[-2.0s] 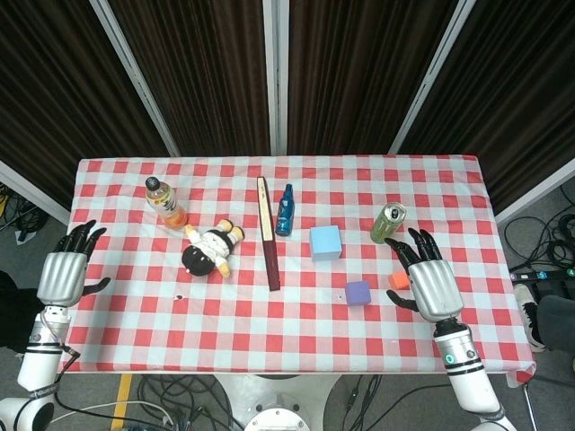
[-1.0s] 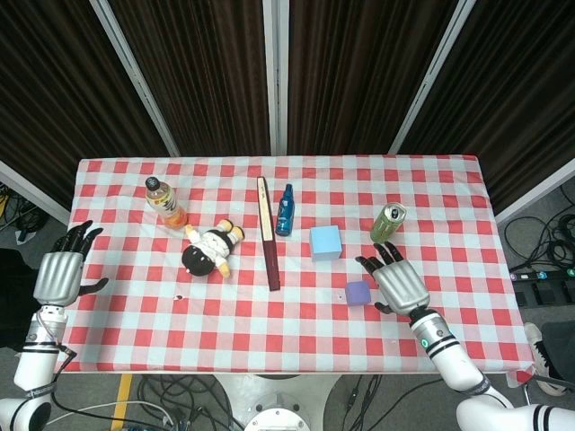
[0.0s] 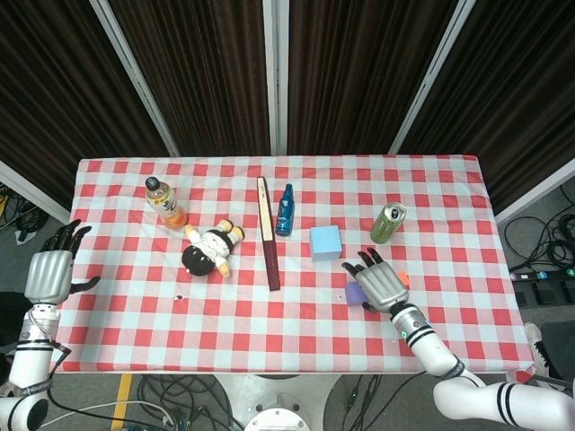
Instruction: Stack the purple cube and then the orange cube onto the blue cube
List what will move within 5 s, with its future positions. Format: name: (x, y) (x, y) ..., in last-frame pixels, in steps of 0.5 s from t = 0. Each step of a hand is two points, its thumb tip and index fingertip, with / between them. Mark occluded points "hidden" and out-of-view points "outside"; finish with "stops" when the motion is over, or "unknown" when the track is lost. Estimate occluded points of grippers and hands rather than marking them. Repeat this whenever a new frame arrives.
purple cube: (358, 294) (357, 290) (349, 259) (336, 245) (331, 236) stops
right robot hand: (363, 304)/(342, 264) (359, 301)/(339, 261) (352, 271)/(331, 229) (339, 255)/(316, 215) (335, 245)/(309, 207) (336, 244)/(310, 206) (334, 247)/(307, 210) (338, 249)/(306, 203) (378, 273)/(352, 224) (412, 299)/(391, 260) (409, 296)/(389, 257)

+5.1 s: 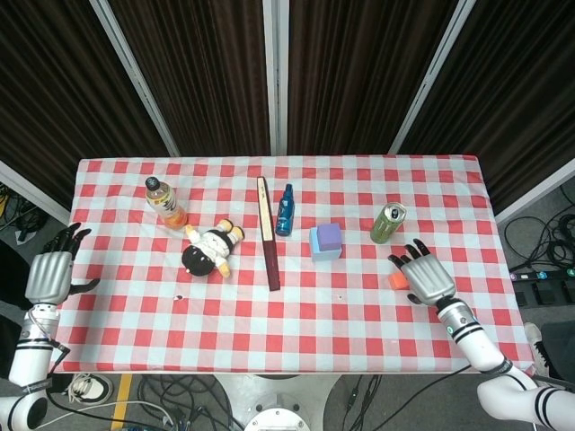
orange cube: (399, 281) (399, 281) (399, 281) (399, 281) (390, 264) (377, 238) (347, 220) (336, 225) (333, 231) stops
right robot hand: (408, 295)/(389, 257) (400, 293)/(382, 257) (398, 290)/(381, 257) (397, 289)/(381, 257) (389, 274)/(374, 240) (376, 248)/(362, 211) (345, 230)/(330, 193) (333, 234)/(318, 198) (331, 238)/(314, 203) stops

